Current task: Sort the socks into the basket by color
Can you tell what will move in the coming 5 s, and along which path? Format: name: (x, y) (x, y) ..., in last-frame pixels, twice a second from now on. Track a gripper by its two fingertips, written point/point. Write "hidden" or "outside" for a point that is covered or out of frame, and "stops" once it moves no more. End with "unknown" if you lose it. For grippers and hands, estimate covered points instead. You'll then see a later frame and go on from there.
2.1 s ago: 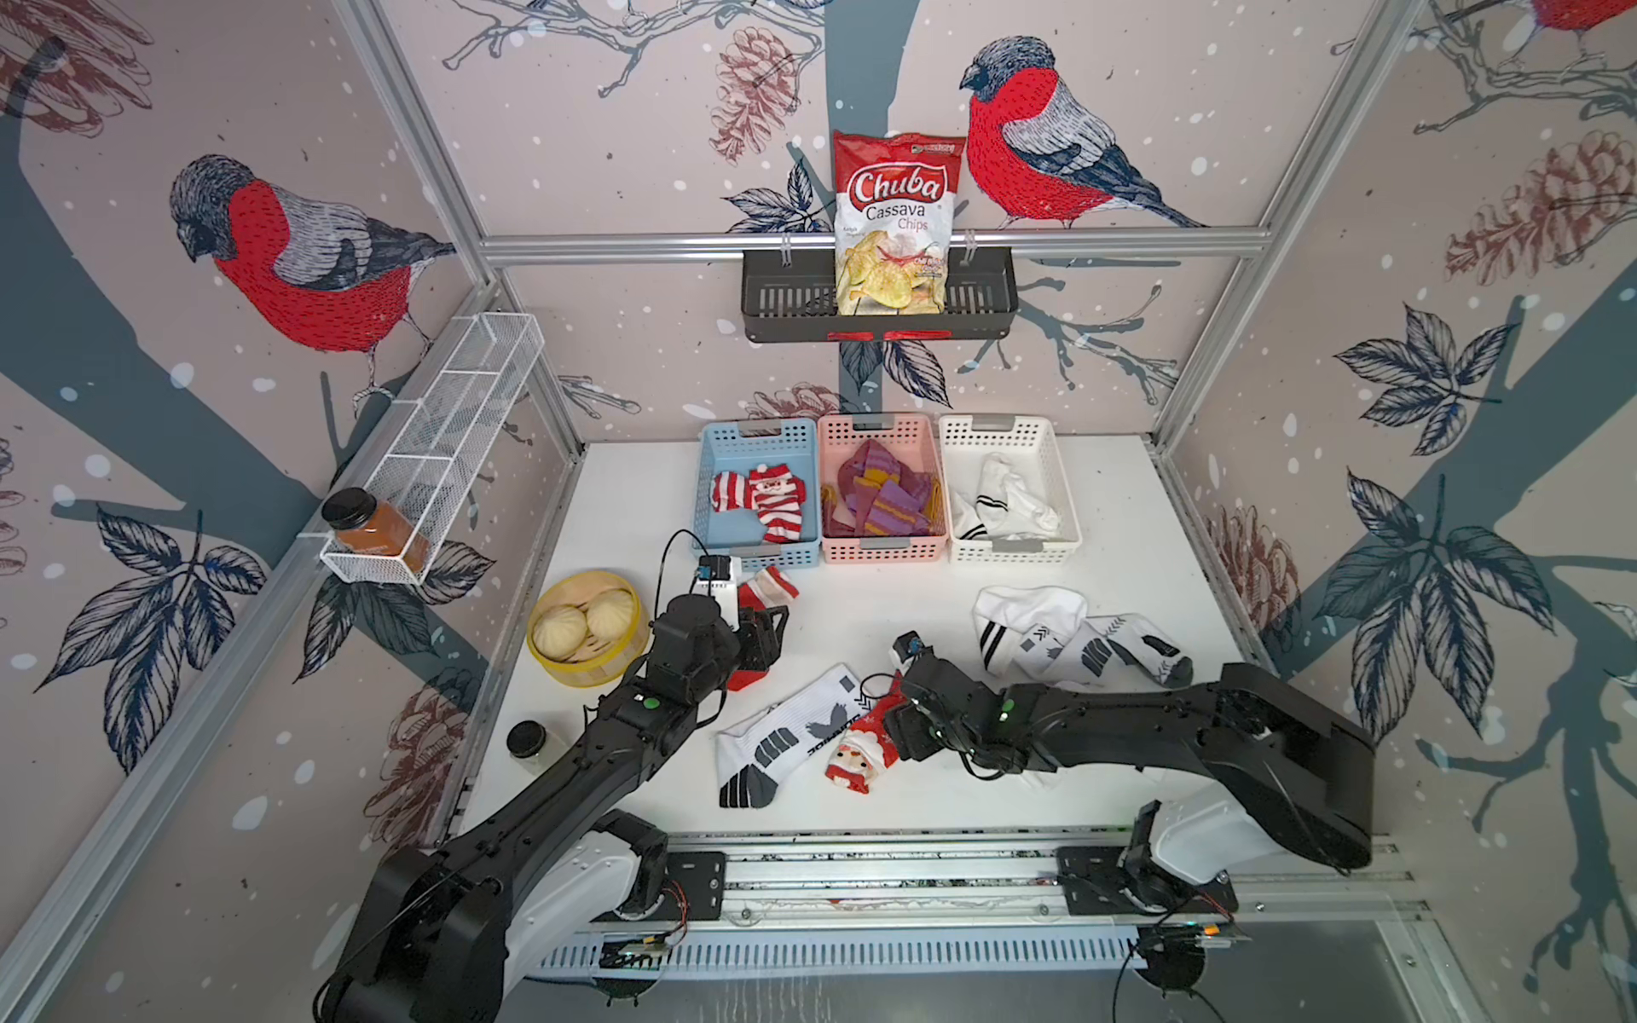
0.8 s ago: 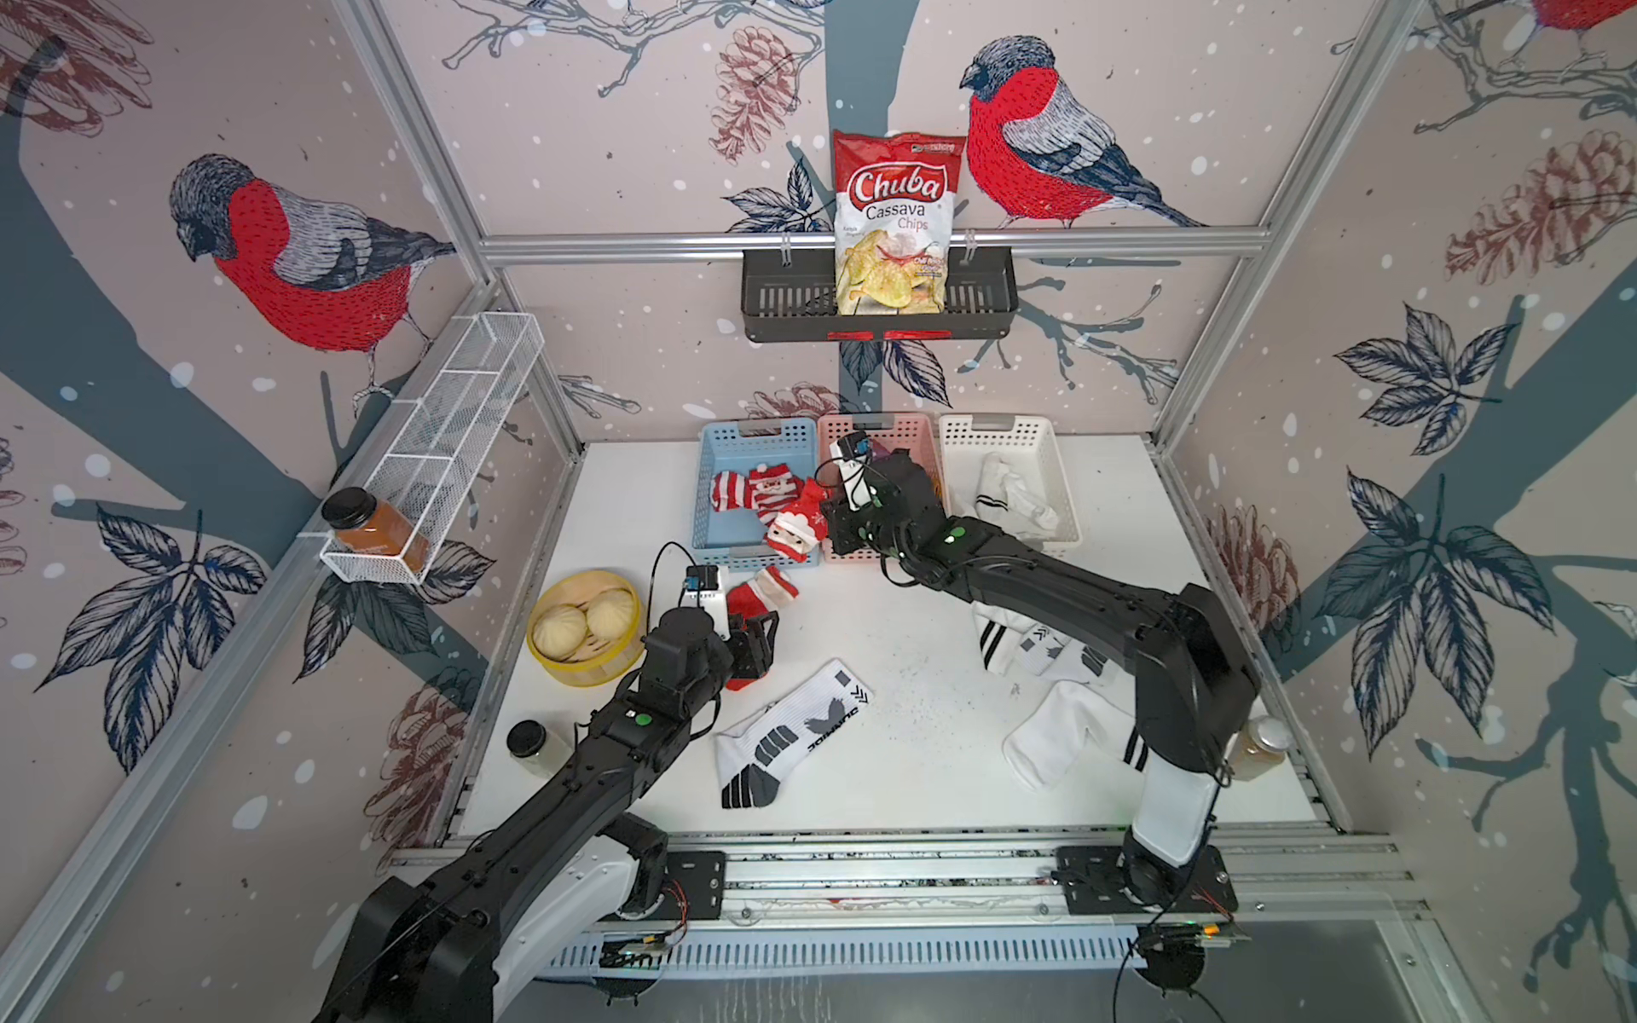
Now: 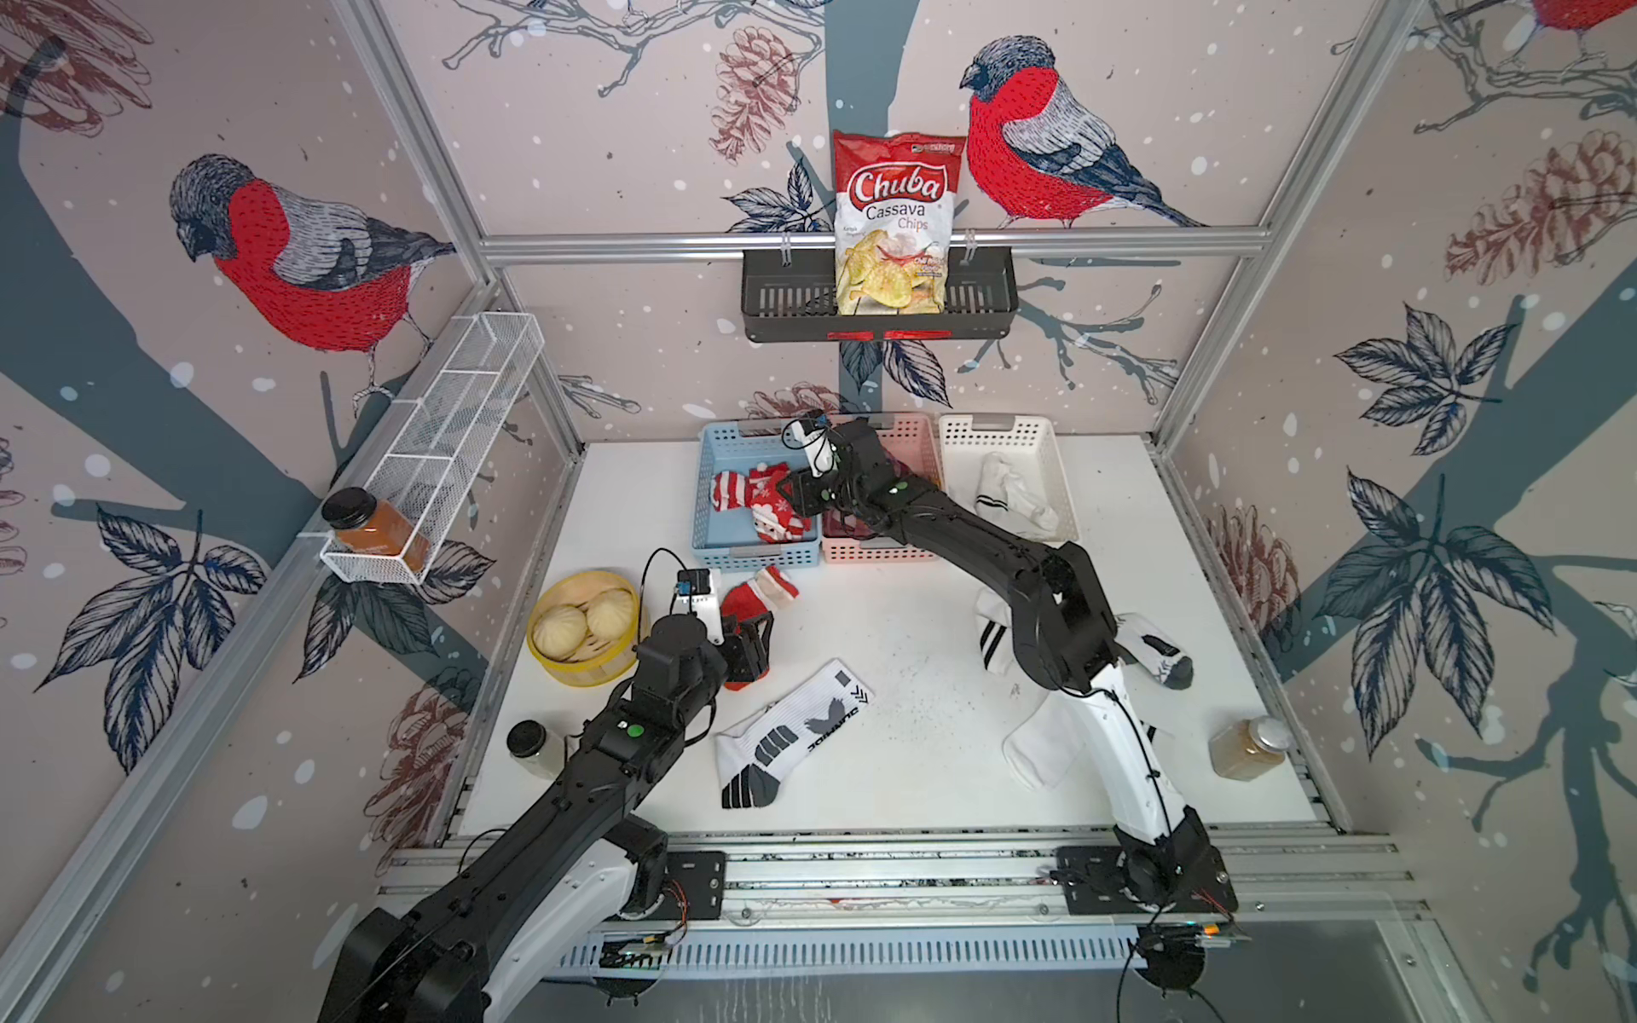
red sock with white trim: (754, 627) (754, 627) (754, 627) (754, 627) (749, 632) (749, 632) (750, 628) (752, 602) (752, 533) (752, 495) (749, 502)
left gripper: (770, 616)/(762, 660) (770, 616)/(762, 660) (765, 624)/(762, 660) (760, 598)/(765, 634) (767, 588)/(765, 624) (770, 595)/(765, 623) (769, 597)/(764, 615) (763, 574)/(761, 592) (761, 504)/(758, 522) (760, 461)/(757, 479) (761, 457)/(756, 481)
right gripper: (785, 486)/(795, 506) (811, 486)/(826, 517) (862, 535)/(885, 568) (900, 583)/(926, 624) (918, 591)/(941, 634) (925, 591)/(948, 637) (929, 591)/(952, 637) (931, 591)/(954, 637) (933, 594)/(956, 640) (935, 601)/(958, 648) (935, 607)/(958, 654)

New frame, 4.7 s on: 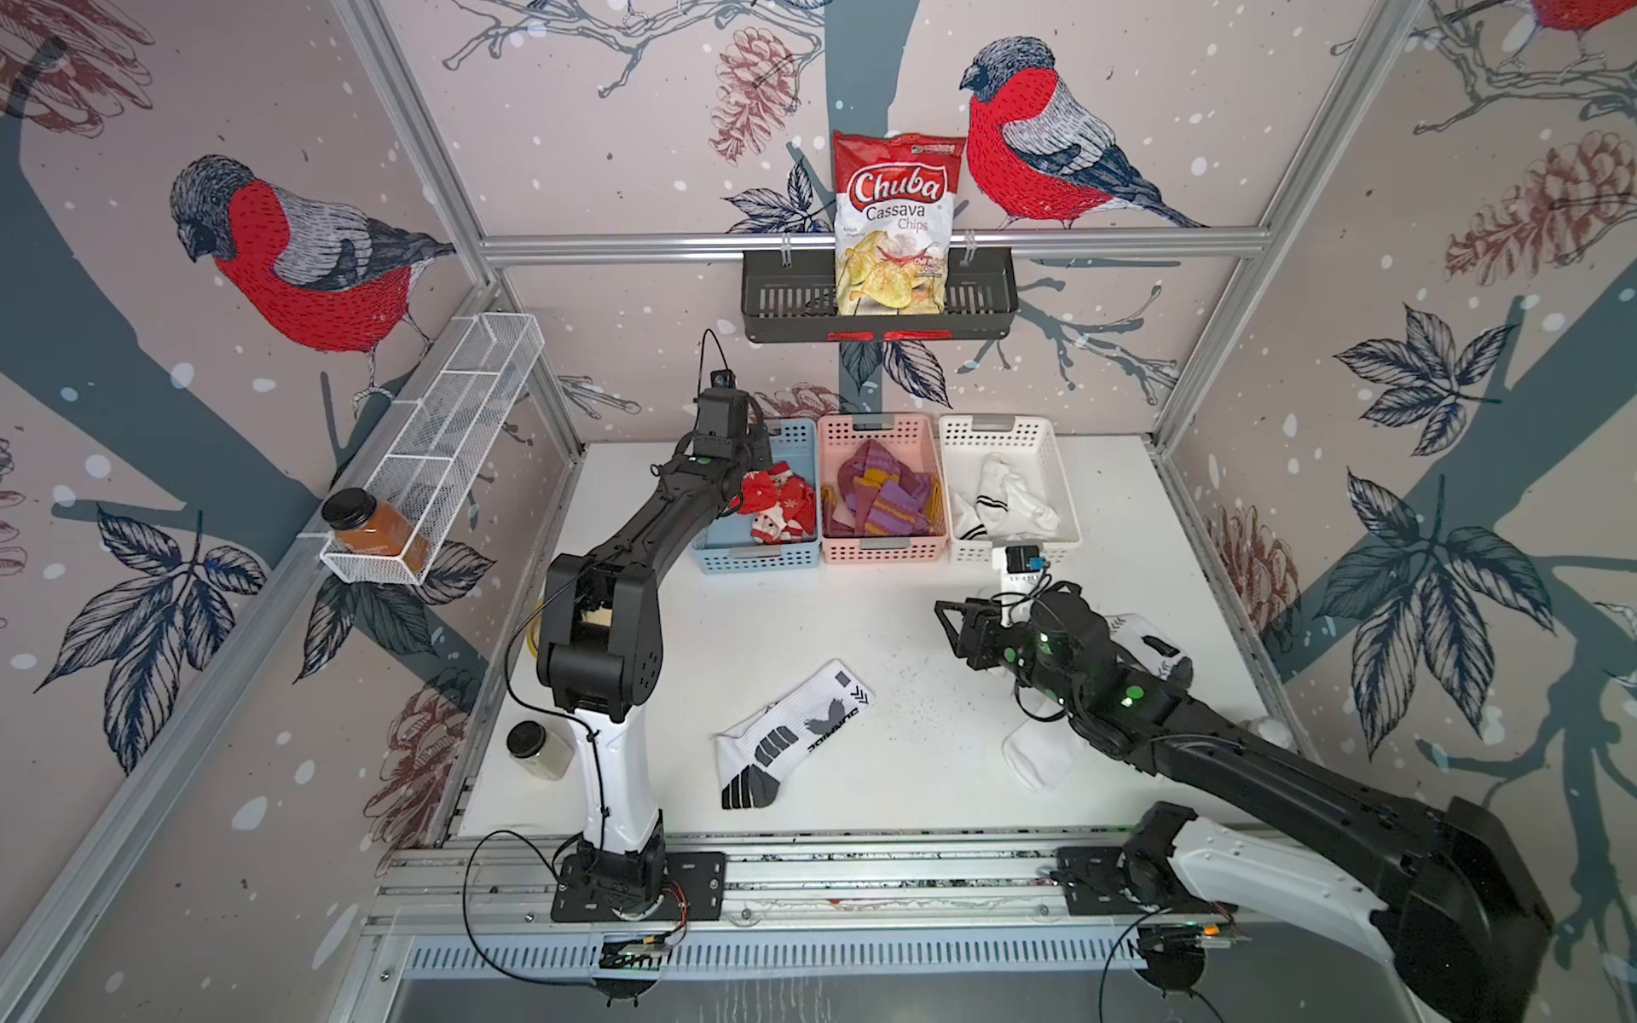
white sock with grey patches: (788, 731) (788, 731) (788, 731) (788, 731) (787, 732) (783, 736) (787, 722) (825, 700) (868, 628) (915, 549) (975, 497)
left gripper: (760, 453)/(757, 471) (762, 460)/(754, 488) (749, 476)/(747, 511) (741, 533)/(744, 574) (736, 569)/(741, 612) (730, 574)/(737, 618) (729, 575)/(737, 619) (729, 575)/(737, 619) (735, 579)/(740, 624) (744, 584)/(745, 630) (753, 590)/(751, 634)
right gripper: (936, 604)/(959, 652) (934, 609)/(957, 655) (934, 611)/(957, 657) (871, 670)/(896, 712) (812, 723)/(840, 760) (781, 743)/(805, 775) (793, 720)/(808, 743) (841, 695)/(852, 716) (888, 629)/(895, 651) (935, 556)/(940, 579) (996, 500)/(996, 521)

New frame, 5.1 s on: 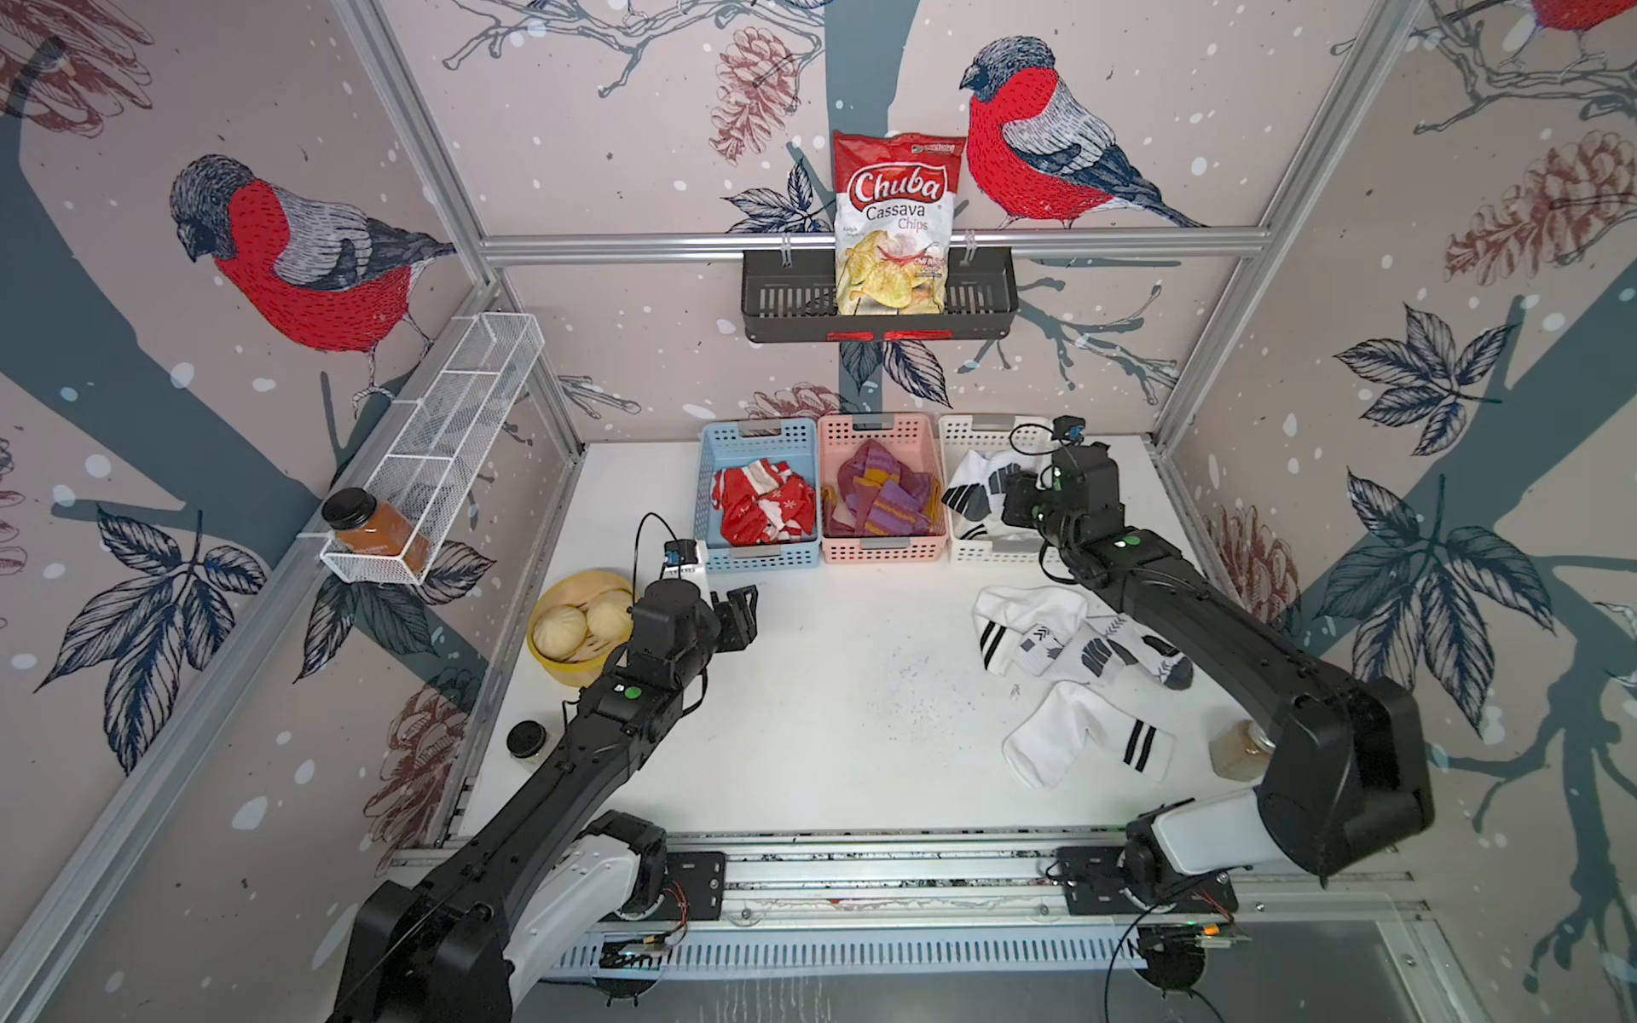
white sock with grey patches: (987, 486) (960, 600) (952, 627) (951, 625) (959, 596) (983, 538) (1000, 509) stops
left gripper: (754, 591)/(752, 634) (757, 591)/(754, 634) (757, 590)/(754, 634) (757, 588)/(754, 634) (760, 586)/(757, 632) (767, 586)/(762, 632) (776, 588)/(769, 634) (780, 588)/(770, 636) (796, 592)/(782, 639) (815, 597)/(798, 641) (880, 607)/(858, 646)
right gripper: (1008, 488)/(1008, 509) (971, 537)/(989, 573) (966, 576)/(982, 613) (964, 618)/(971, 645) (976, 578)/(978, 597) (1003, 487)/(1006, 510) (1043, 411)/(1039, 449) (1027, 441)/(1030, 476) (1007, 515)/(1011, 548) (991, 593)/(993, 626) (1000, 613)/(1004, 644)

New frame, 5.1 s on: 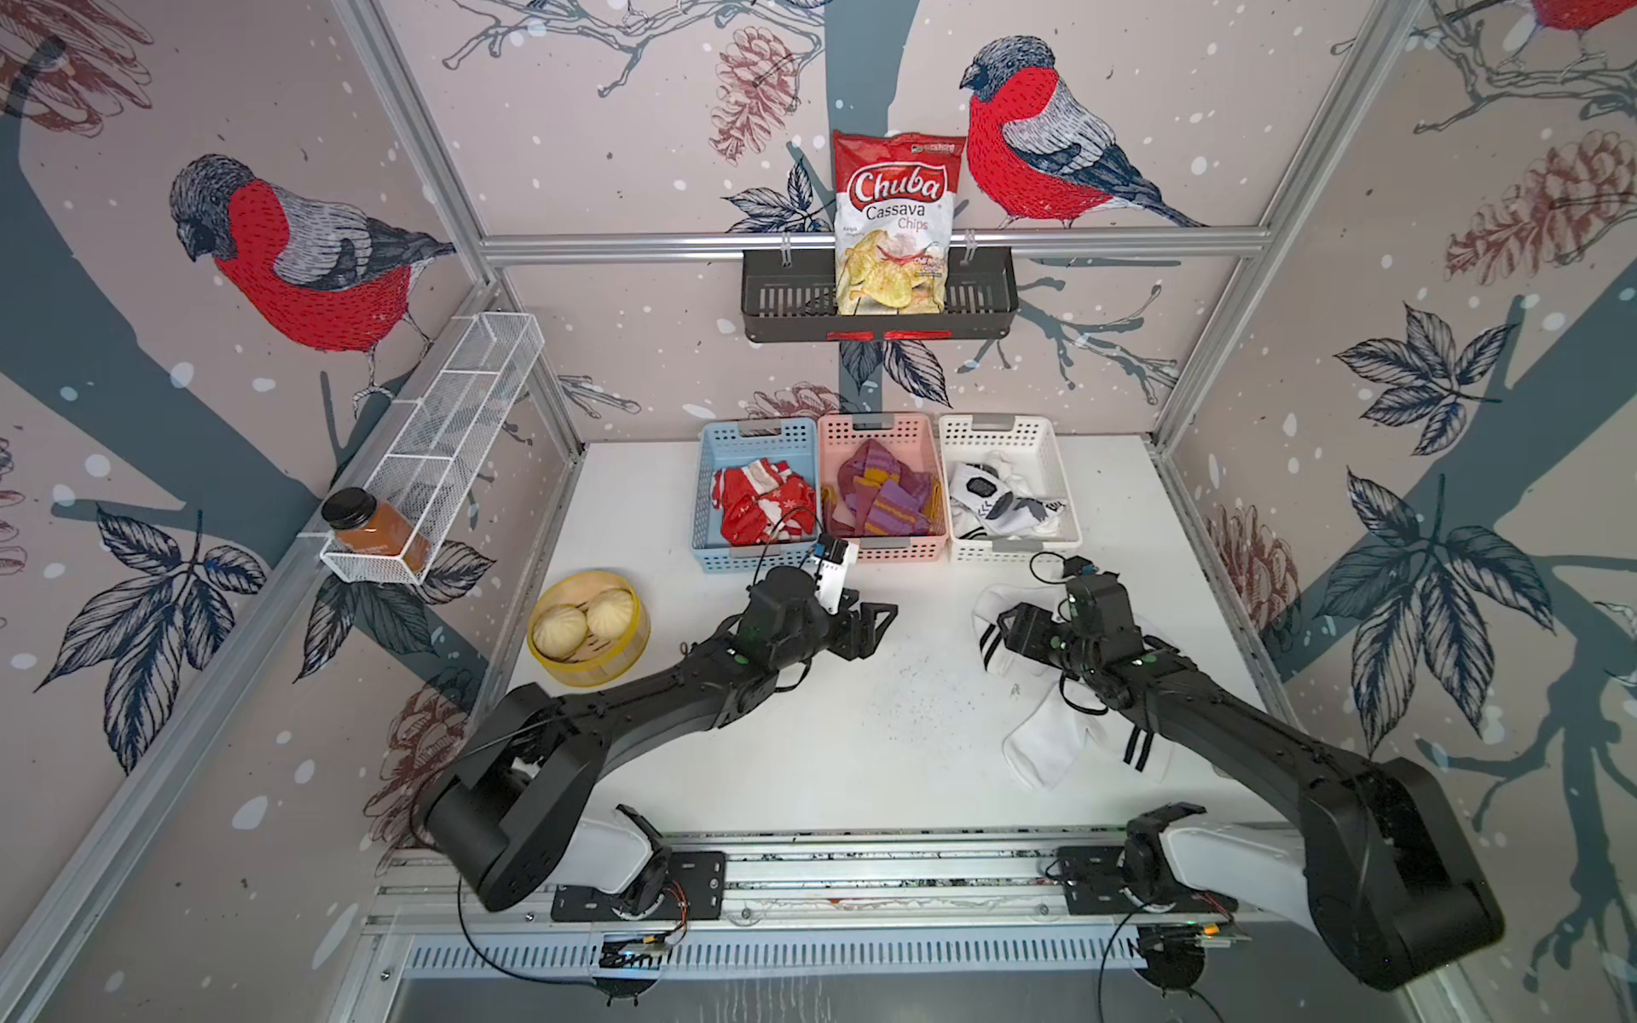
white sock with black stripes: (1026, 621) (1026, 621) (1026, 621) (1026, 621) (1021, 619) (1002, 610) (975, 593) (954, 610) (933, 626) stops
white sock with grey patches: (1105, 652) (1105, 652) (1105, 652) (1105, 652) (1105, 652) (1105, 652) (1105, 652) (1098, 653) (1091, 654) (1081, 645) (1069, 632)
left gripper: (895, 609)/(872, 647) (1000, 619)/(982, 652) (1015, 644)/(995, 678) (1008, 646)/(991, 676) (992, 652)/(980, 675) (979, 628)/(964, 653) (969, 593)/(952, 624) (944, 604)/(927, 639) (918, 614)/(903, 654) (911, 616)/(894, 658) (908, 616)/(890, 660)
right gripper: (1003, 614)/(1008, 644) (1064, 598)/(1067, 632) (1069, 601)/(1074, 637) (1073, 601)/(1076, 637) (1074, 601)/(1077, 637) (1085, 601)/(1085, 639) (1092, 619)/(1085, 657) (1090, 625)/(1081, 656) (1088, 631)/(1078, 655) (1081, 620)/(1072, 642) (1074, 606)/(1067, 627)

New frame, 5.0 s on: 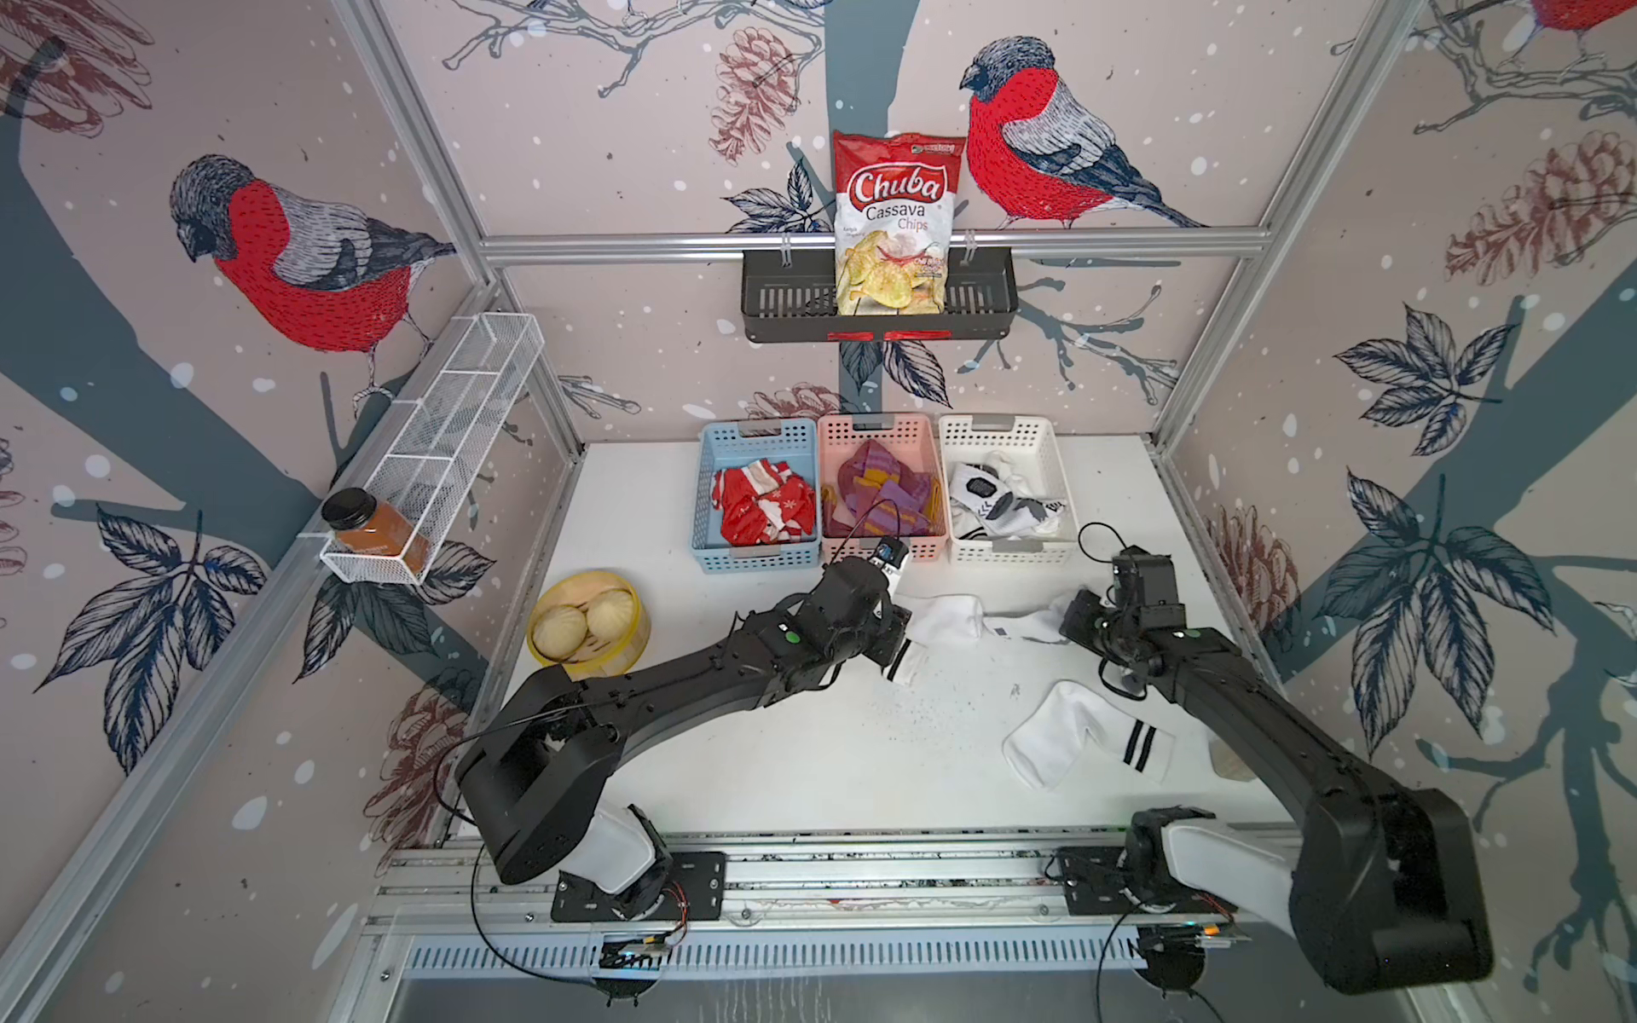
white sock with grey patches: (1069, 632) (1055, 594) (1048, 546) (1037, 479) (1016, 442) (1004, 427) (1008, 447) (1011, 463) stops
left gripper: (908, 616)/(890, 660) (908, 612)/(889, 658) (902, 596)/(880, 641) (891, 576)/(868, 620) (887, 571)/(862, 616) (884, 569)/(859, 615) (882, 571)/(856, 619) (881, 576)/(856, 624) (888, 593)/(862, 634) (894, 611)/(872, 647) (900, 629)/(883, 660)
right gripper: (1074, 606)/(1067, 627) (1078, 568)/(1075, 588) (1069, 517)/(1070, 538) (1060, 448)/(1062, 471) (1037, 411)/(1038, 432) (1018, 397)/(1018, 417) (1007, 416)/(1004, 437) (999, 432)/(995, 454) (1008, 432)/(1005, 460) (1021, 494)/(1018, 523) (1033, 555)/(1031, 586)

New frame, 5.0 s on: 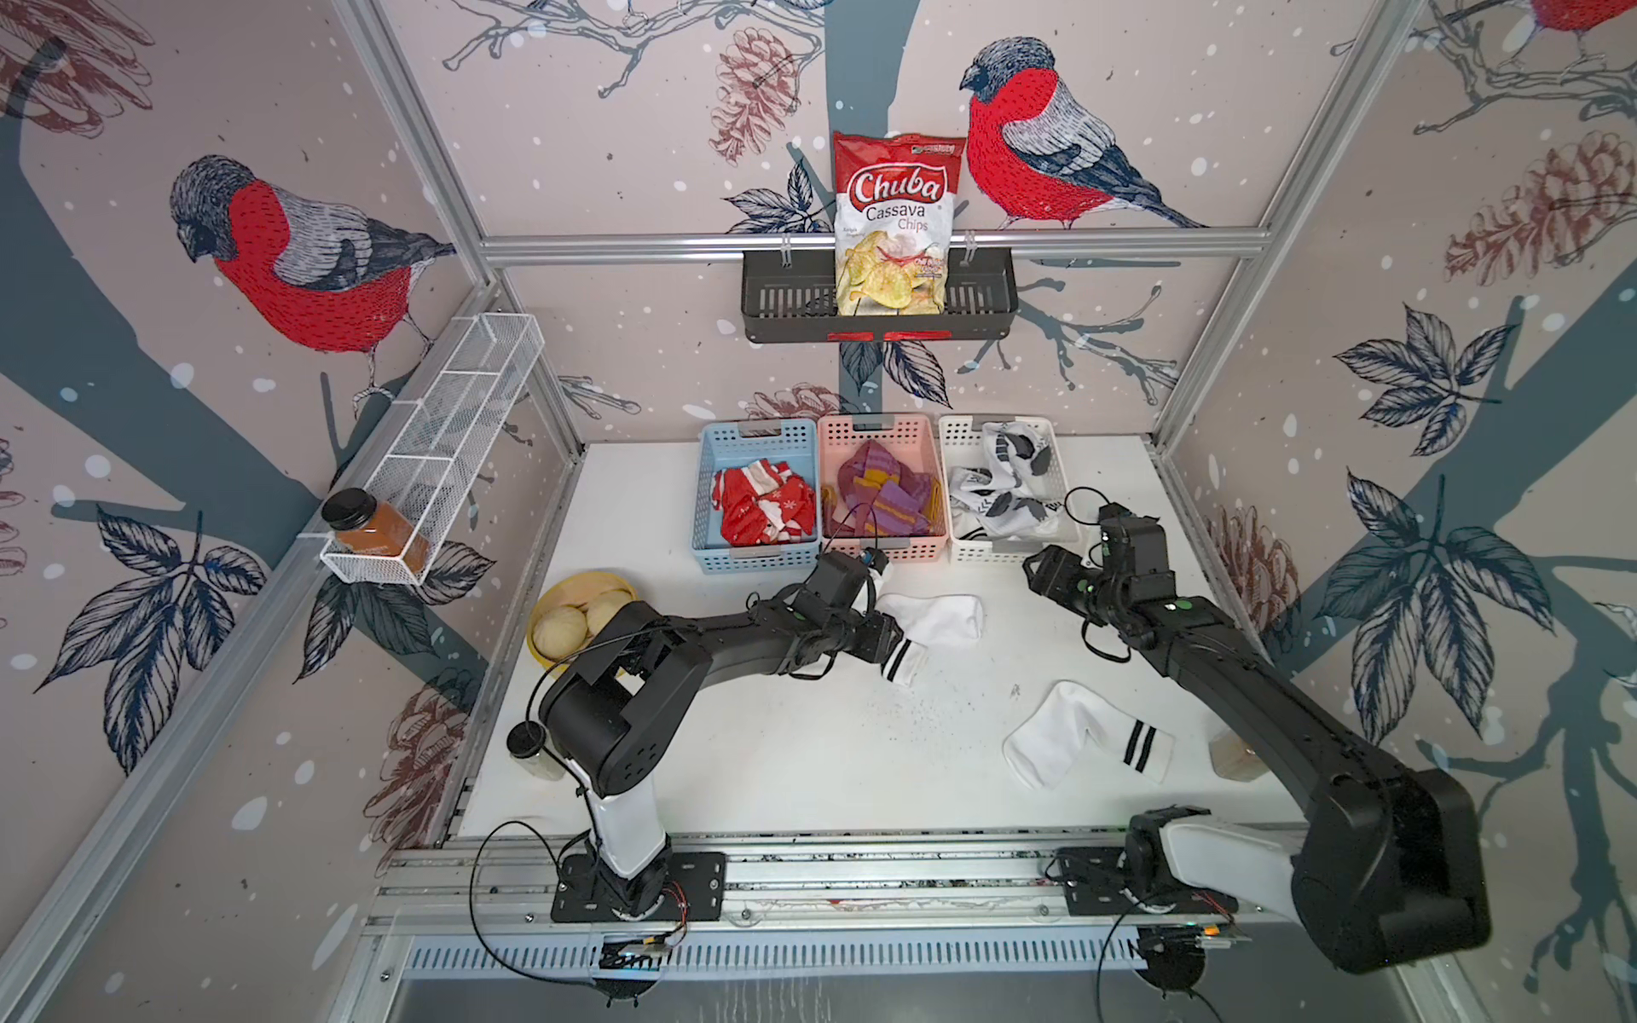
white sock with black stripes: (923, 629) (923, 629) (929, 629) (940, 596) (954, 540) (1015, 481) (992, 504) stops
left gripper: (900, 629)/(883, 660) (893, 632)/(883, 660) (895, 632)/(885, 657) (920, 590)/(909, 613) (957, 524)/(944, 547) (1008, 453)/(998, 473) (990, 488)/(975, 517) (985, 486)/(966, 516) (980, 483)/(957, 515) (962, 497)/(935, 533) (934, 532)/(908, 568)
right gripper: (1033, 555)/(1031, 586) (1044, 560)/(1039, 591) (1064, 550)/(1059, 581) (1062, 559)/(1059, 591) (1059, 575)/(1059, 609) (1064, 586)/(1067, 619) (1067, 591)/(1069, 627) (1068, 607)/(1067, 640) (1069, 622)/(1065, 654) (1066, 644)/(1059, 675) (1061, 673)/(1051, 703)

